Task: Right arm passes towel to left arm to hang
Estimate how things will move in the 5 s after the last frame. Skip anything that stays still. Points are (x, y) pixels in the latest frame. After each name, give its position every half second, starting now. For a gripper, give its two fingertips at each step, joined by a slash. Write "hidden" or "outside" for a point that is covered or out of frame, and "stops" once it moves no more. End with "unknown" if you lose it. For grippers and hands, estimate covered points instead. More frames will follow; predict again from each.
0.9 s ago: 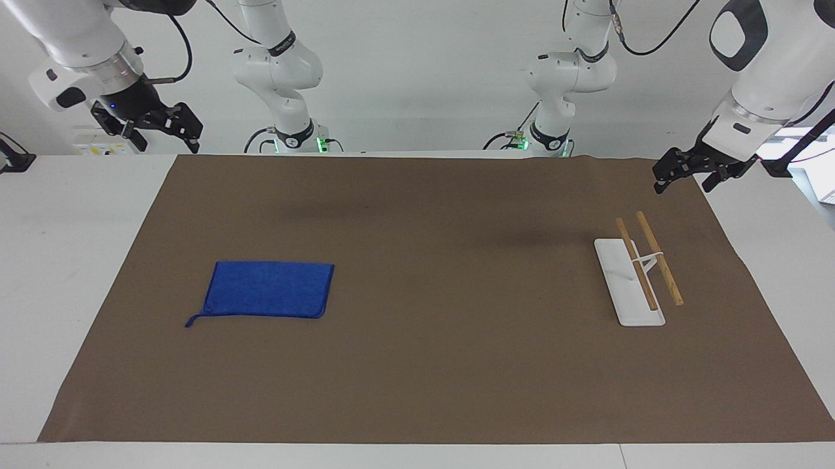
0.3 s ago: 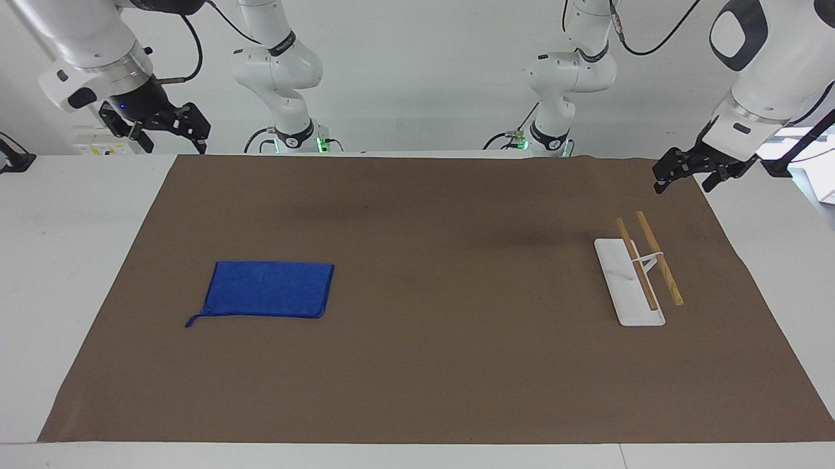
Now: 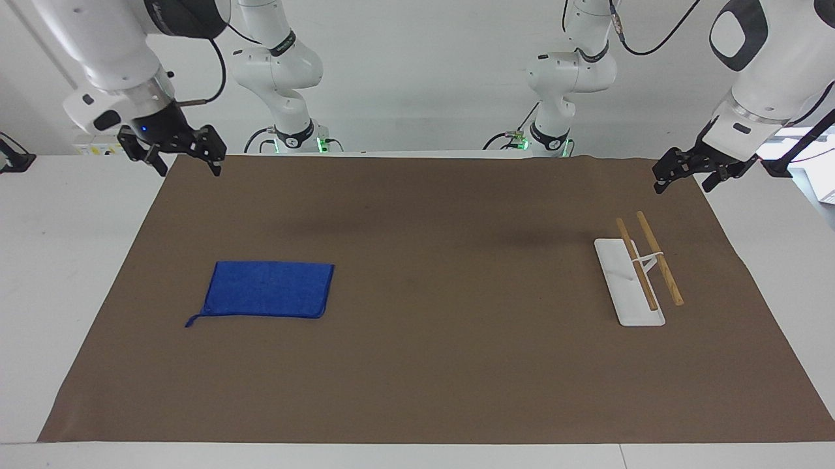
blue towel: (267, 289) (267, 289) (267, 289) (267, 289) (268, 289) (284, 284) (354, 264) (443, 239) (467, 234) stops
robot's left gripper: (659, 191)/(704, 190) (659, 191)/(704, 190) (659, 191)/(704, 190) (659, 191)/(704, 190) (659, 191)/(704, 190) (659, 191)/(704, 190) (660, 195)/(703, 191) (566, 227)/(594, 208) (510, 236)/(523, 209) (500, 240)/(511, 220) (498, 235)/(498, 235)
robot's right gripper: (165, 170)/(214, 170) (236, 269)/(276, 267) (250, 281)/(283, 277) (253, 281)/(283, 278) (263, 282)/(275, 280) (276, 275)/(280, 275) (351, 250)/(354, 250) (440, 225)/(442, 226) (461, 220)/(463, 222) stops

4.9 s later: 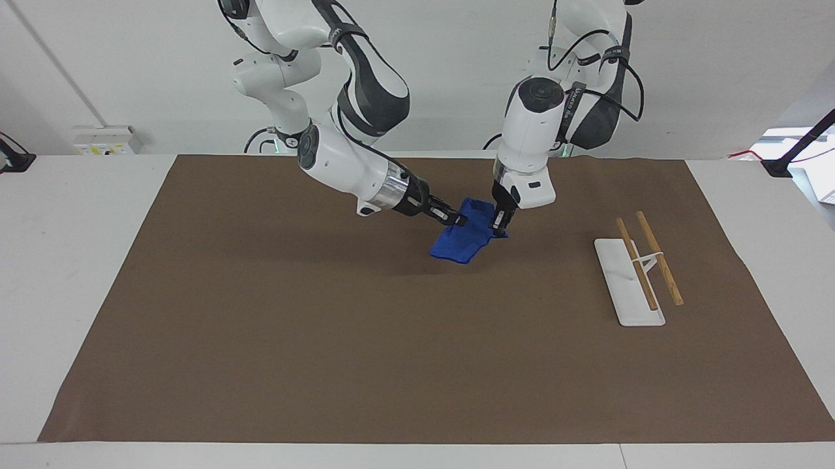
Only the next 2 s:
blue towel: (467, 232) (468, 233) (529, 252) (589, 261) (651, 264)
robot's left gripper: (498, 235)/(498, 234) (500, 236)/(500, 235) (542, 224)/(542, 224) (644, 243)/(644, 242) (706, 243)/(713, 235)
robot's right gripper: (461, 220)/(463, 222) (458, 219)/(464, 224) (350, 243)/(387, 247) (188, 201)/(237, 203) (151, 147)/(205, 147)

